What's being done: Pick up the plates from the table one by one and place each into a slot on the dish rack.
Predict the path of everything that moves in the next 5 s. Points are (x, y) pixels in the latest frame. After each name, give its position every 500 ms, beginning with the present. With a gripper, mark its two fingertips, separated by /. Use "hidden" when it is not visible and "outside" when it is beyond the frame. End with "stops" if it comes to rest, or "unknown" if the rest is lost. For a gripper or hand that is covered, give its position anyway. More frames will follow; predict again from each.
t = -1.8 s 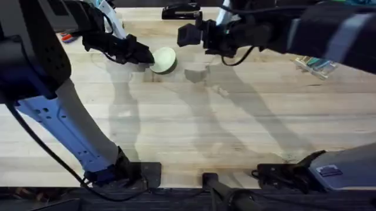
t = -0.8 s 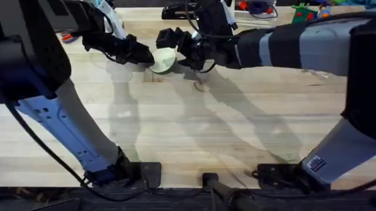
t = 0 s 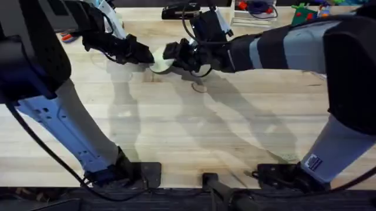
pale green plate: (162, 60) (162, 59) (162, 58) (170, 46) (205, 40) (269, 47) (311, 46) (311, 45) (333, 47) (361, 57) (371, 57)
robot's left gripper: (152, 59)/(152, 59) (152, 59)/(152, 59) (149, 63)/(149, 63) (129, 37)/(129, 37) (106, 39)/(106, 39) (99, 53)/(99, 53) (77, 52)/(118, 53) (81, 64)/(121, 64) (86, 85)/(125, 84) stops
robot's right gripper: (167, 58)/(173, 62) (171, 60)/(171, 60) (171, 60)/(171, 60) (181, 43)/(181, 43) (215, 34)/(215, 34) (287, 44)/(287, 44) (334, 44)/(334, 44) (334, 43)/(334, 43) (357, 44)/(357, 44) outside outside

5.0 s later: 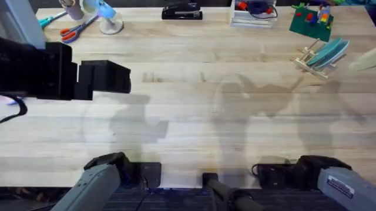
pale green plate: (371, 57) (373, 57) (373, 55) (375, 55) (375, 56) (373, 58) (368, 58) (362, 57) (355, 55) (349, 55) (348, 56)
robot's right gripper: outside outside outside outside outside outside outside outside outside (375, 44)/(375, 44) (373, 46)/(373, 46)

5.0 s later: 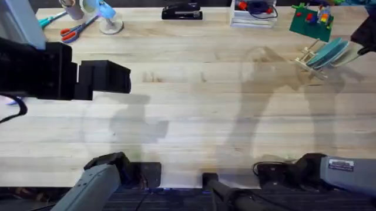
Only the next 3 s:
pale green plate: (348, 56) (341, 57) (339, 58) stops
robot's right gripper: (373, 46)/(373, 46) (363, 48)/(363, 48) (360, 50)/(360, 50) (360, 50)/(360, 50) (358, 49)/(361, 51) (356, 48)/(362, 51) (373, 36)/outside

